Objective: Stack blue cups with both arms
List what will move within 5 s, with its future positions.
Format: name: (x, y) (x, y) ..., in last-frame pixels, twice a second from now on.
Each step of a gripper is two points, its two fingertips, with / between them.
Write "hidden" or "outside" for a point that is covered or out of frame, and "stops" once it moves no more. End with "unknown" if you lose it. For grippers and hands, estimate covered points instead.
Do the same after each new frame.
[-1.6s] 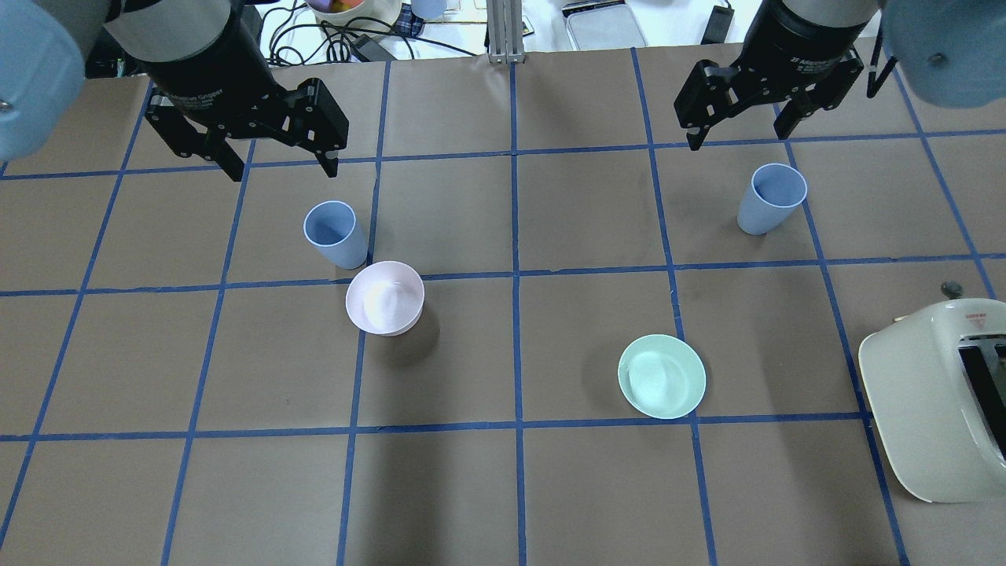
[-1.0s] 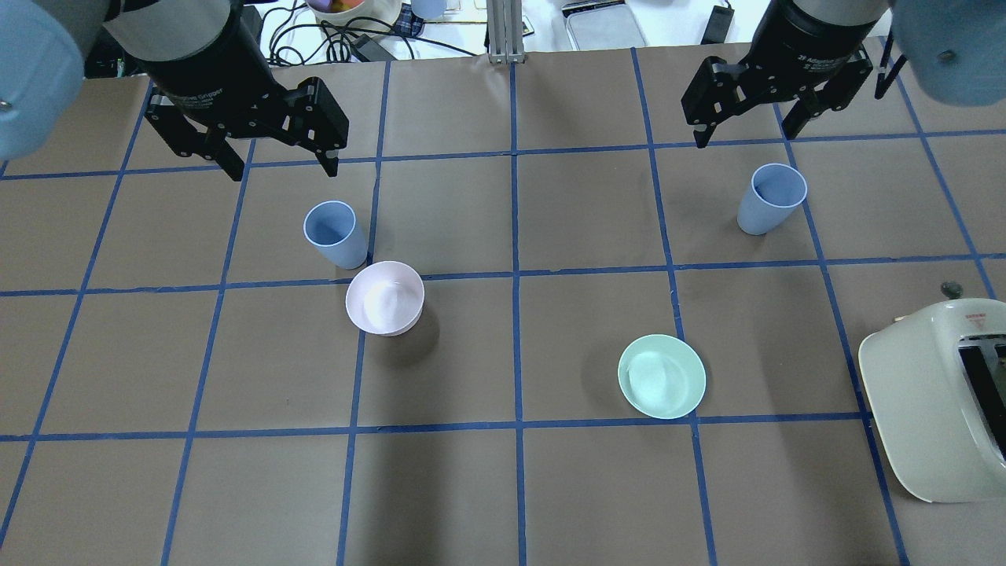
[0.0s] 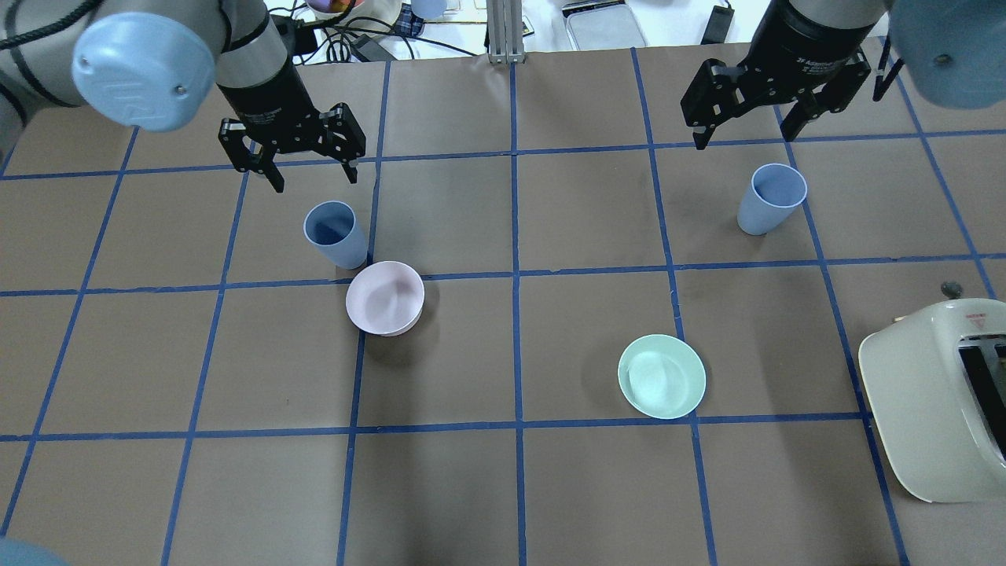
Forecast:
blue cup: (335, 234) (342, 228) (349, 221) (365, 212) (450, 180) (504, 167) stops
robot's left gripper: (283, 186)/(350, 177) (320, 224)/(376, 217) (346, 232)/(371, 229) (383, 192)/(386, 192) (482, 134)/(484, 133) (522, 154)/(526, 153) (498, 137)/(543, 129) (457, 95)/(527, 95) (343, 146)/(427, 145) (304, 169)/(387, 167) (290, 163)/(369, 164)
robot's right gripper: (700, 142)/(781, 135) (701, 143)/(781, 136) (701, 143)/(782, 136) (701, 143)/(781, 136) (702, 144)/(783, 136) (704, 144)/(785, 136) (706, 145)/(787, 137) (733, 143)/(807, 139) (789, 157)/(853, 150) (780, 175)/(837, 170) (785, 193)/(828, 191)

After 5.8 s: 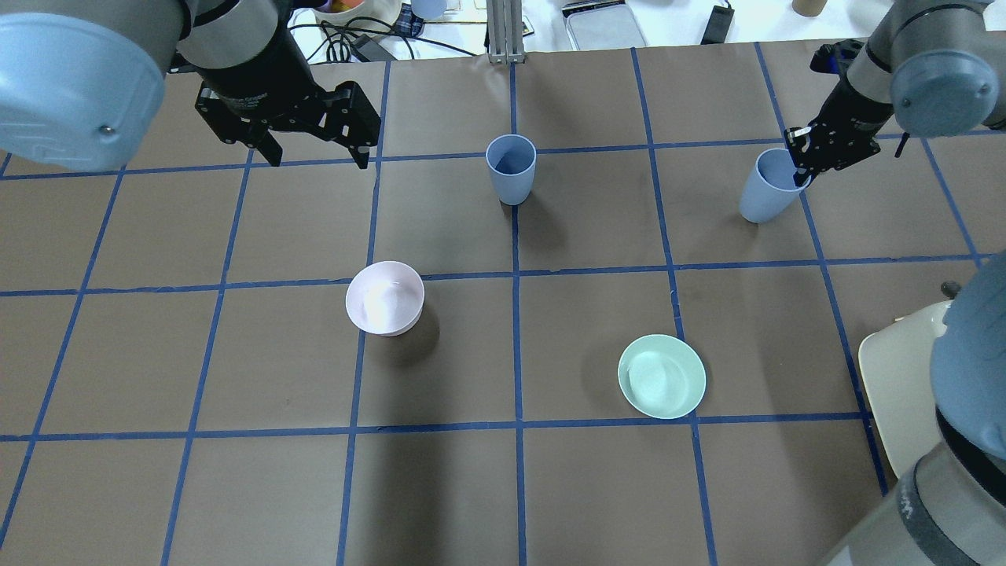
blue cup: (773, 184) (717, 134) (592, 98) (555, 111) (519, 126) (509, 137) (510, 143) stops
robot's right gripper: (799, 180)/(801, 180) (751, 129)/(754, 129) (620, 94)/(623, 94) (542, 107)/(545, 107) (536, 118)/(539, 118) (536, 130)/(539, 129) (538, 135)/(540, 135) (537, 137)/(540, 137) (525, 127)/(556, 127) (602, 90)/(665, 84) (678, 116)/(751, 104)

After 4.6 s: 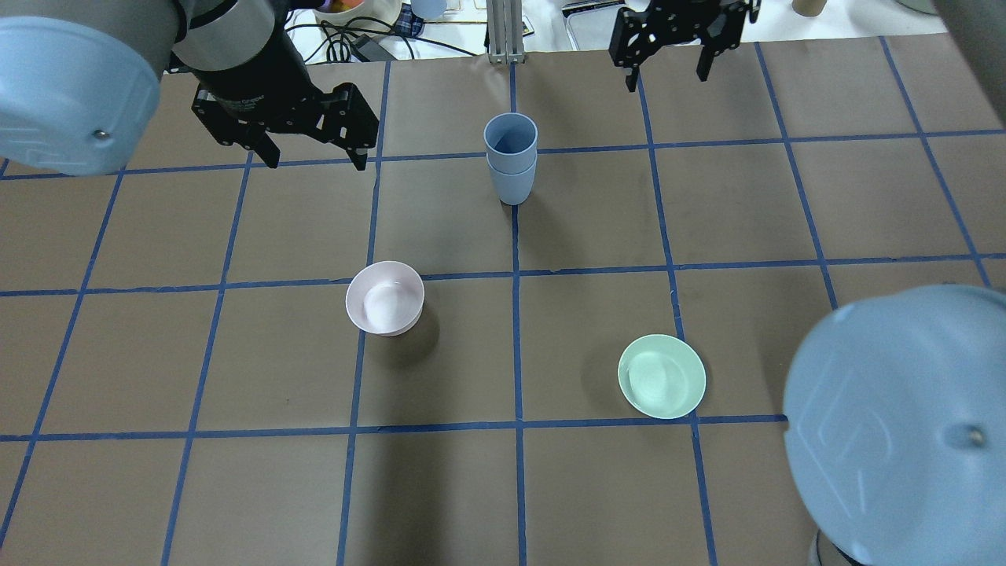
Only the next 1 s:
robot's right gripper: (630, 89)/(695, 80) (684, 129)/(757, 116) (698, 148)/(778, 134)

